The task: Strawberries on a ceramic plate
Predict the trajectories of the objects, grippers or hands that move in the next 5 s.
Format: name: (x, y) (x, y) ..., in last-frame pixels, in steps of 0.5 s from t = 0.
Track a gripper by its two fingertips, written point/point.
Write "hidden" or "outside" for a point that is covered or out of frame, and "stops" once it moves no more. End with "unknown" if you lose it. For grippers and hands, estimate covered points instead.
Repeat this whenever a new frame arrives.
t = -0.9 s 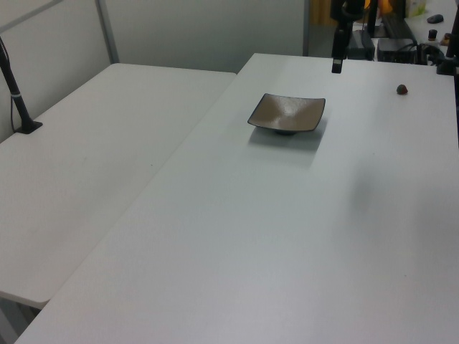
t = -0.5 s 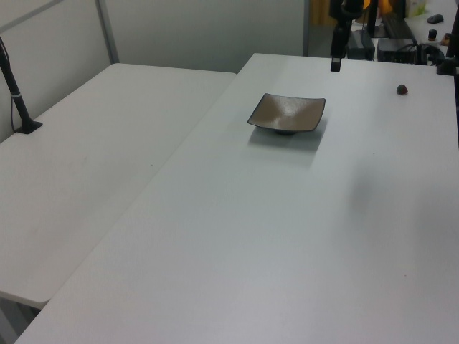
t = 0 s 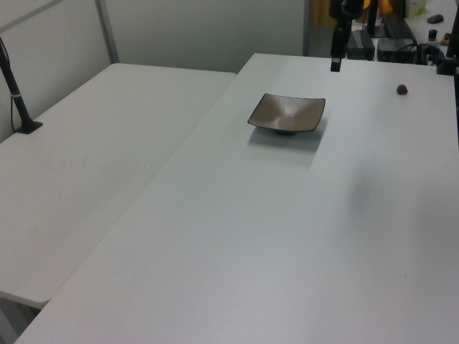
gripper: (340, 59)/(335, 72) (340, 59)/(335, 72) (340, 59)/(335, 72) (341, 58)/(336, 71) (355, 43)/(353, 55) (381, 32)/(377, 43) (393, 44)/(389, 55) (398, 63)/(396, 74) (399, 77)/(400, 90) (404, 83)/(405, 94) (402, 86)/(403, 90)

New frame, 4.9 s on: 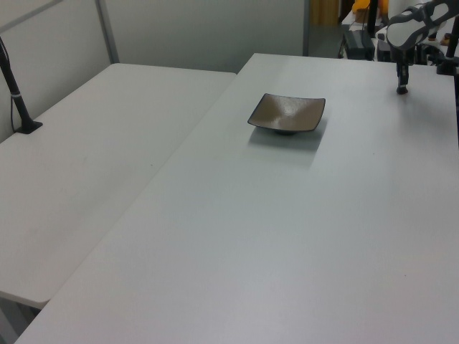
red strawberry: (402, 90) (401, 85) (398, 76) (383, 53) (346, 58) (310, 77) (292, 102) (288, 113) stops
gripper: (402, 85)/(403, 91) (402, 86)/(403, 90) (399, 73)/(400, 77) (384, 47)/(385, 51) (347, 52)/(348, 56) (308, 73)/(308, 77) (291, 101)/(290, 105) (290, 111)/(289, 116) (289, 97)/(288, 112) (315, 56)/(310, 69) (356, 26)/(349, 36)

